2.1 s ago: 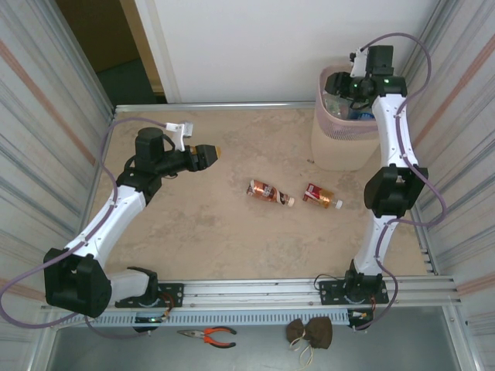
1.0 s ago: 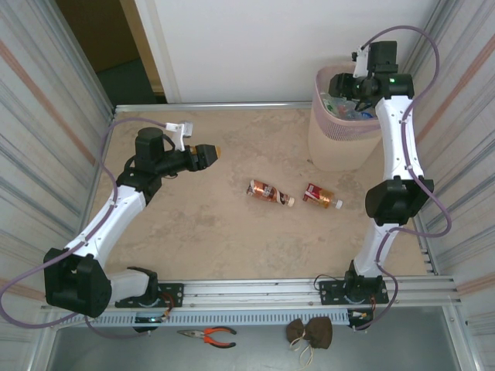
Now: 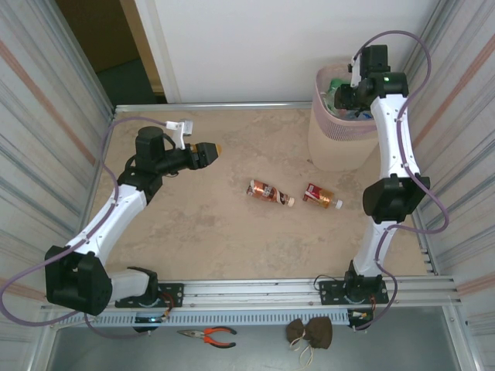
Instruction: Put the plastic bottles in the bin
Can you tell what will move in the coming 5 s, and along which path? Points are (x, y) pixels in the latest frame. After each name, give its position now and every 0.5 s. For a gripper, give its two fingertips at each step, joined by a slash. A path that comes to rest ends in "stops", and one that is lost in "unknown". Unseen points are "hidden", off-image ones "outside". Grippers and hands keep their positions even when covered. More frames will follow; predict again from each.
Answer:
cream bin with pink liner: (350, 117) (352, 117) (353, 116) (353, 116) (353, 116) (355, 116) (356, 116) (357, 116) (357, 116) (357, 116) (362, 115)
amber bottle with red label: (321, 196) (321, 196) (321, 196) (321, 196) (321, 188) (321, 175) (322, 162) (344, 132) (382, 91) (389, 100) (385, 112)
green bottle: (350, 90) (351, 90) (352, 90) (352, 90) (352, 91) (352, 91) (353, 91) (353, 91) (353, 91) (353, 91) (363, 89)
clear bottle: (341, 104) (343, 104) (344, 104) (344, 104) (346, 105) (348, 106) (351, 106) (352, 107) (353, 107) stops
robot's right gripper: (340, 102)/(354, 102) (322, 121)/(337, 116) (305, 184)/(316, 170) (302, 196)/(313, 180) (306, 200)/(315, 188) (305, 193)/(314, 183) (307, 163)/(318, 155) (333, 115)/(345, 112) (383, 68)/(398, 68) (384, 85)/(399, 83) (376, 104)/(391, 103)

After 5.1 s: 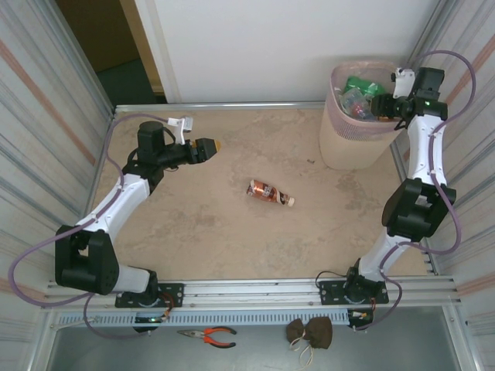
cream bin with pink liner: (364, 115) (374, 113) stops
amber bottle with red label: (384, 114) hidden (397, 112) stops
brown coffee bottle: (269, 193) (269, 193) (269, 193) (269, 193) (269, 193) (269, 193) (269, 193) (269, 193) (269, 193) (270, 180) (272, 158)
green bottle: (366, 88) (381, 87) stops
clear bottle: (357, 104) (363, 96) stops
robot's left gripper: (210, 146)/(220, 146) (210, 146)/(220, 145) (210, 145)/(220, 145) (209, 144)/(219, 143) (207, 143)/(216, 142) (203, 145)/(213, 144) (198, 149)/(208, 149) stops
robot's right gripper: (376, 105)/(393, 104) (383, 102)/(407, 103) (393, 99)/(405, 99) (395, 104)/(404, 105) (379, 96)/(390, 96) (300, 133)/(311, 127) (255, 180)/(265, 166) (247, 192)/(257, 174) (250, 197)/(257, 183) (248, 190)/(254, 178) (252, 148)/(261, 139)

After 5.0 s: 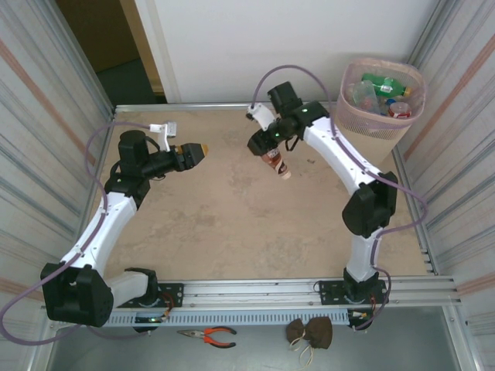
brown coffee bottle: (272, 158) (324, 121) (375, 84) (393, 73) (389, 80) (381, 86) (384, 96) (385, 104) stops
robot's left gripper: (196, 150)/(207, 149) (196, 148)/(207, 148) (198, 149)/(208, 148) (199, 150)/(209, 148) (200, 150)/(210, 148) (200, 150)/(210, 148) (200, 150)/(210, 148) (200, 149)/(210, 148) (200, 149)/(210, 147) (191, 154)/(204, 154) (166, 167)/(191, 167)
robot's right gripper: (252, 147)/(262, 138) (311, 84)/(324, 80) (392, 48)/(407, 50) (398, 50)/(414, 51) (389, 64)/(404, 63) (372, 67)/(389, 64) (367, 64)/(387, 60) (373, 85)/(384, 85) (375, 93)/(385, 94) (386, 105)/(398, 106) (345, 160)/(364, 162)

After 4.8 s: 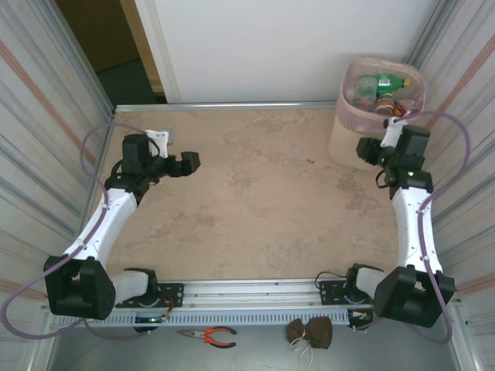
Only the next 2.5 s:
robot's left gripper: (176, 157)/(198, 158) (152, 180)/(179, 180) (153, 174)/(179, 177) (158, 170)/(182, 175) stops
robot's right gripper: (363, 142)/(376, 144) (334, 168)/(360, 171) (334, 162)/(360, 164) (327, 175)/(353, 177) (331, 171)/(357, 173) (331, 171)/(356, 173)

